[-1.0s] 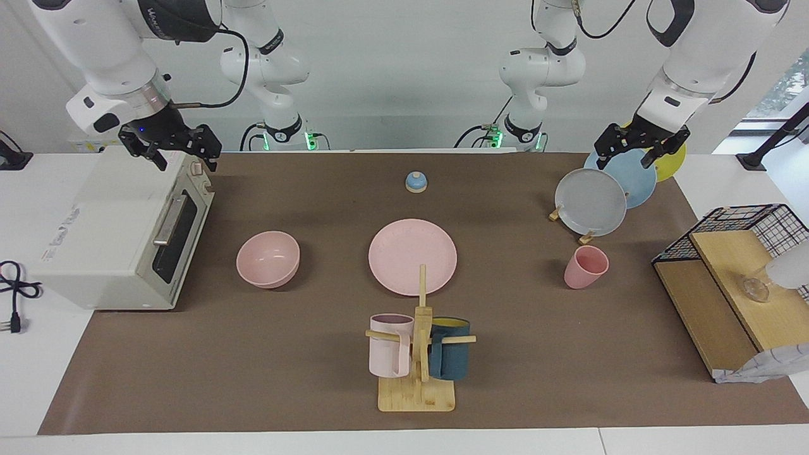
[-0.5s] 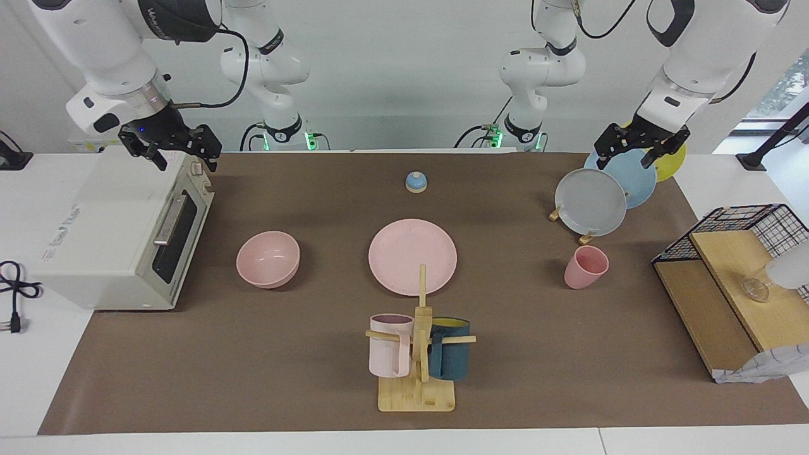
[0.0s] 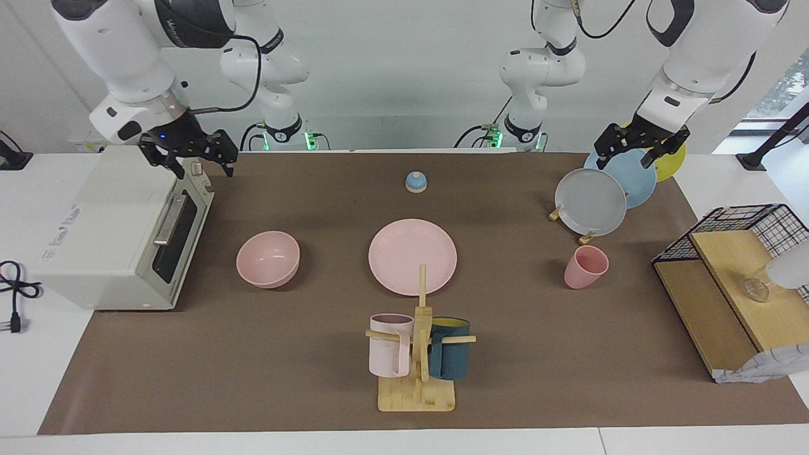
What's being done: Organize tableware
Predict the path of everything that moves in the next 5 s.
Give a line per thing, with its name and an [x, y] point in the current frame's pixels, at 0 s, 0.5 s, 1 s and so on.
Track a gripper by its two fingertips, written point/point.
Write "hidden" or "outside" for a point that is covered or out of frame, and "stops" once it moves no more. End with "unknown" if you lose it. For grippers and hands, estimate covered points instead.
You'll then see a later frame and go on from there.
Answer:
pink bowl: [268, 259] [268, 259] [268, 259] [268, 259] [273, 257] [325, 236] [375, 245] [403, 247] [408, 245] stops
pink handleless cup: [585, 267] [585, 267] [585, 267] [585, 267] [585, 267] [585, 267] [584, 266] [583, 265] [588, 262] [601, 255] [576, 245]
robot's left gripper: [603, 167]/[644, 165] [603, 167]/[644, 165] [602, 166]/[644, 164] [593, 188]/[633, 187] [568, 263]/[603, 261] [556, 267]/[590, 262] [554, 269]/[578, 265] [567, 267]/[569, 267] [578, 263]/[580, 263] [586, 256]/[589, 256] [576, 243]/[578, 243]
robot's right gripper: [180, 172]/[225, 171] [271, 233]/[310, 229] [274, 248]/[309, 246] [281, 252]/[310, 249] [298, 254]/[303, 253] [357, 232]/[359, 232] [421, 244]/[423, 244] [430, 244]/[432, 244] [438, 244]/[439, 244] [430, 242]/[440, 242] [371, 222]/[412, 224]

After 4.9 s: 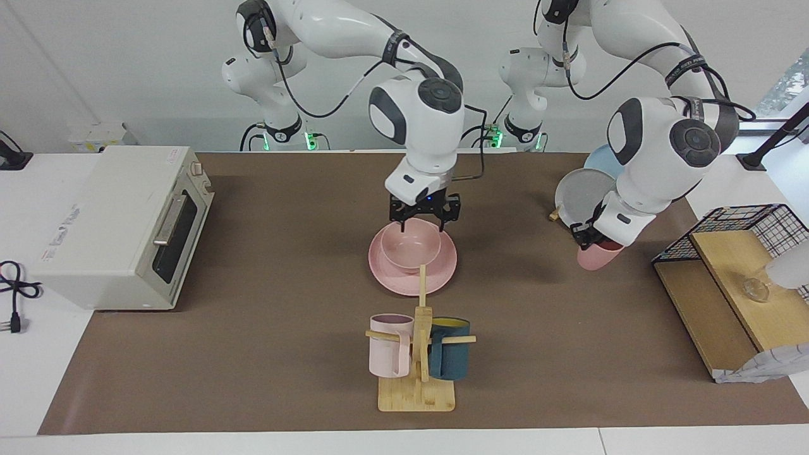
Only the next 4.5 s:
pink handleless cup: [600, 249] [514, 236] [427, 223] [416, 228] [414, 236] stops
robot's left gripper: [584, 249]/[587, 248] [498, 233]/[501, 233] [399, 218]/[401, 217] [399, 234]/[401, 233] [397, 241]/[399, 241] [397, 245]/[400, 244] [388, 247]/[410, 241] [428, 228]/[464, 219] [586, 195]/[623, 190] [598, 186]/[637, 182]
robot's right gripper: [404, 230]/[437, 230] [283, 196]/[329, 198] [216, 183]/[261, 187] [197, 174]/[242, 175] [183, 179]/[228, 179] [181, 180]/[227, 180] [176, 179]/[221, 180] [178, 179]/[223, 180] stops

